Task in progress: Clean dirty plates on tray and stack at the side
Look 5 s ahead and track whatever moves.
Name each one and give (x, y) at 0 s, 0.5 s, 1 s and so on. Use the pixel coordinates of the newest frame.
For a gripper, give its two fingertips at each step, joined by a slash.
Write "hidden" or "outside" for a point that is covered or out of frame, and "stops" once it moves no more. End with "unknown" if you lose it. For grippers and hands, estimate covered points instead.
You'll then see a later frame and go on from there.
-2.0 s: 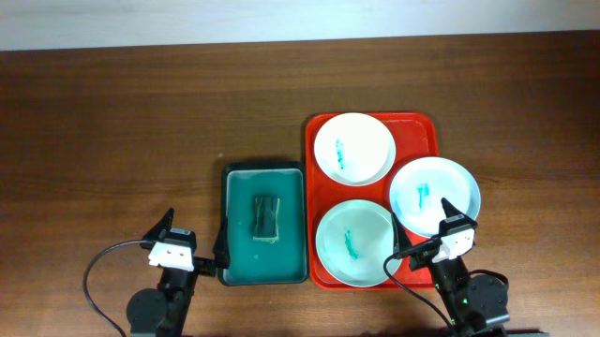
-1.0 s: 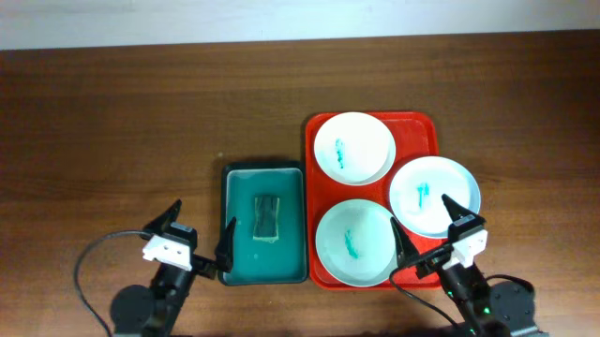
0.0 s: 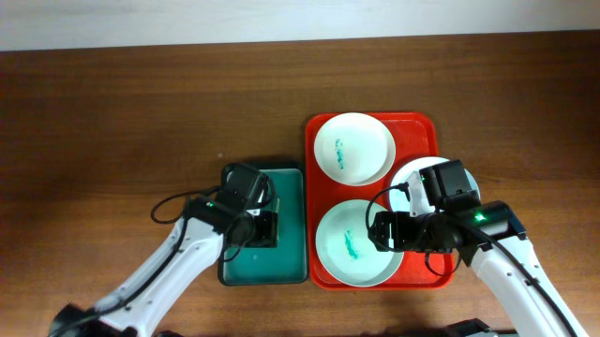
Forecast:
pale green plate: (360, 242) (360, 242) (360, 242) (359, 241) (356, 233) (353, 228) (353, 228) (353, 226) (353, 223) (353, 225) (341, 225)
green and yellow sponge: (266, 218) (268, 216) (270, 214) (275, 211) (293, 206) (318, 208) (349, 232) (353, 234) (343, 218) (305, 217) (263, 218)
robot's left gripper: (245, 232)/(273, 232) (257, 222)/(270, 222) (265, 194)/(271, 194) (258, 211)/(276, 211) (256, 197)/(256, 197) (343, 202)/(343, 202) (324, 215)/(324, 215) (324, 223)/(324, 223) (363, 233)/(363, 233) (299, 188)/(299, 188) (251, 210)/(271, 211)
robot's right gripper: (370, 234)/(411, 236) (370, 234)/(411, 236) (369, 234)/(411, 236) (369, 233)/(410, 234) (395, 242)/(405, 245) (393, 236)/(393, 236) stops

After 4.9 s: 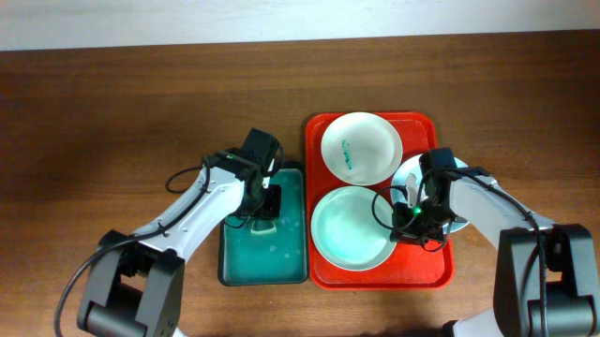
pale green plate: (353, 228) (292, 210) (291, 175) (286, 171) (284, 162) (325, 153) (484, 146) (507, 178) (519, 195) stops
light blue plate: (435, 193) (435, 193) (435, 193) (435, 193) (435, 193) (435, 193) (435, 193) (434, 193) (420, 188) (383, 216) (361, 232)
white plate: (362, 149) (362, 149) (362, 149) (362, 149) (362, 149) (362, 149) (362, 149) (362, 149) (349, 149) stops
robot's left gripper: (256, 211)/(268, 211) (198, 177)/(248, 172) (197, 177)/(247, 172) (197, 177)/(247, 172) (197, 177)/(247, 172) (197, 177)/(247, 172) (196, 177)/(246, 171) (196, 177)/(246, 171) (196, 177)/(246, 171) (197, 175)/(247, 169) (260, 224)/(265, 224)
robot's right gripper: (392, 239)/(395, 239) (339, 205)/(339, 205) (339, 176)/(339, 176) (332, 172)/(332, 172) (331, 163)/(331, 163) (334, 161)/(335, 160) (559, 198)/(559, 198) (510, 176)/(526, 193) (470, 200)/(470, 200) (400, 232)/(412, 233) (397, 201)/(408, 202)

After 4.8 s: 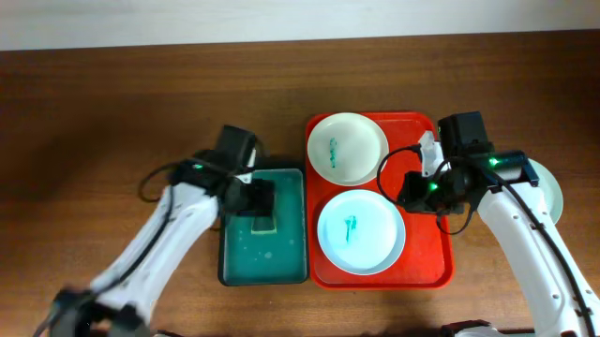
light blue plate: (361, 232) (361, 232) (361, 232) (363, 232) (361, 230) (358, 226) (357, 223) (356, 220) (337, 215) (314, 210) (290, 204)
green and yellow sponge: (263, 212) (262, 219) (261, 221) (264, 200) (311, 209) (353, 223) (358, 219) (363, 214) hidden hidden hidden
robot's left gripper: (226, 199)/(268, 198) (252, 208)/(277, 208) (241, 199)/(271, 202) (259, 206)/(259, 206) (306, 173)/(306, 173) (330, 211)/(330, 211) (361, 230)/(361, 230) (345, 197)/(345, 197) (320, 208)/(320, 208) (255, 206)/(259, 206) (204, 174)/(255, 167)
robot's right gripper: (398, 200)/(410, 201) (396, 201)/(408, 202) (397, 204)/(409, 205) (407, 218)/(424, 221) (397, 233)/(397, 233) (395, 233)/(396, 233) (395, 234)/(395, 234) (393, 234)/(394, 234) (393, 233)/(393, 234) (393, 233)/(393, 234) (347, 195)/(347, 195)

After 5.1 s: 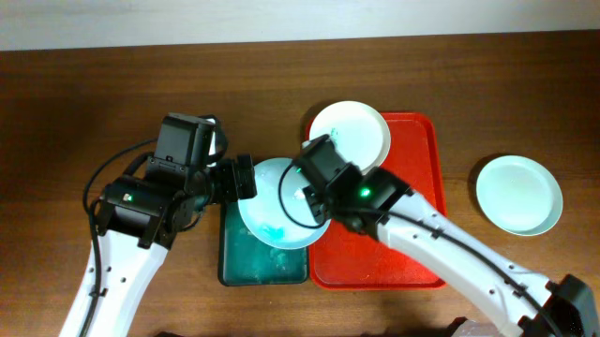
light blue plate: (285, 203) (286, 184) (289, 170) (361, 154) (500, 143) (520, 194) stops
white plate: (350, 139) (350, 139) (350, 139) (350, 139) (350, 139) (350, 139) (356, 153) (378, 211) (371, 212) (365, 214) (362, 214)
robot's left gripper: (202, 177)/(253, 171) (202, 178)/(253, 171) (202, 178)/(253, 171) (202, 178)/(253, 171) (201, 178)/(253, 171) (201, 178)/(253, 171) (201, 178)/(252, 171) (201, 178)/(252, 171) (244, 199)/(277, 202) (243, 223)/(269, 222) (244, 188)/(272, 191)
robot's right gripper: (327, 187)/(328, 187) (327, 167)/(327, 167) (332, 162)/(333, 162) (338, 162)/(338, 162) (570, 194)/(570, 194) (500, 173)/(511, 185) (386, 135)/(387, 135) (405, 221)/(405, 221) (409, 195)/(425, 196) (410, 197)/(421, 198) (411, 199)/(421, 200)

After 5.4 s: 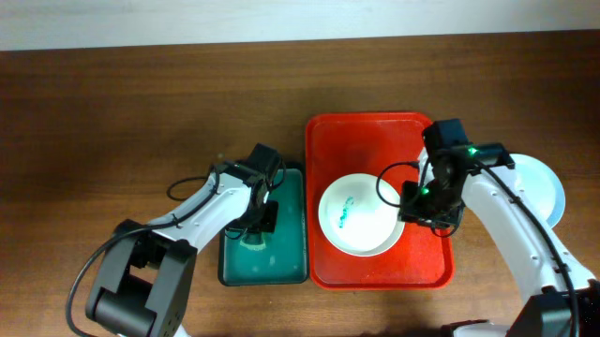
white plate: (362, 214) (361, 214) (359, 214) (357, 214) (357, 214) (356, 212) (349, 213) (310, 212) (288, 199) (275, 188) (299, 182)
green and yellow sponge: (255, 235) (272, 187) (323, 179) (333, 215) (349, 227) (308, 201) (264, 221) stops
robot's left gripper: (253, 226)/(253, 226) (263, 181)/(263, 181) (338, 185)/(338, 185) (321, 200)/(321, 200) (342, 226)/(342, 226) (290, 181)/(290, 181) (249, 210)/(275, 209) (179, 196)/(228, 183) stops
robot's right gripper: (399, 218)/(416, 221) (401, 217)/(412, 219) (397, 218)/(398, 218) (395, 220)/(395, 220) (396, 222)/(396, 222) (396, 222)/(396, 222) (396, 222)/(397, 222) (348, 194)/(349, 194) (320, 180)/(320, 180) (315, 180)/(316, 179) (314, 179)/(315, 179)

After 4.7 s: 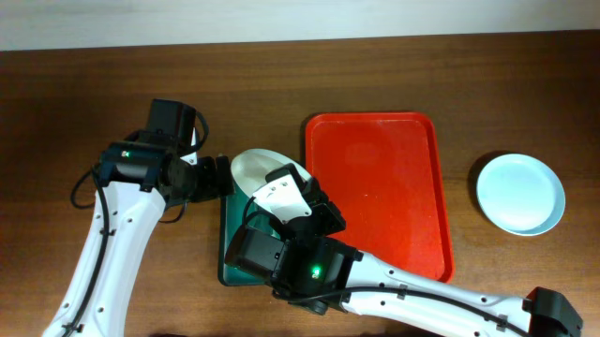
white plate: (275, 184) (316, 180) (537, 179) (523, 203) stops
robot's left gripper: (178, 195)/(228, 182) (178, 195)/(228, 182) (178, 195)/(227, 182) (178, 195)/(228, 182) (178, 195)/(228, 182) (178, 195)/(227, 182) (178, 195)/(228, 182) (164, 166)/(216, 154) (147, 217)/(193, 207) stops
robot's right gripper: (314, 179)/(314, 179) (358, 170)/(358, 170) (568, 212)/(568, 212) (481, 155)/(499, 169) (349, 218)/(390, 198) (407, 214)/(456, 201) (399, 210)/(445, 198) stops

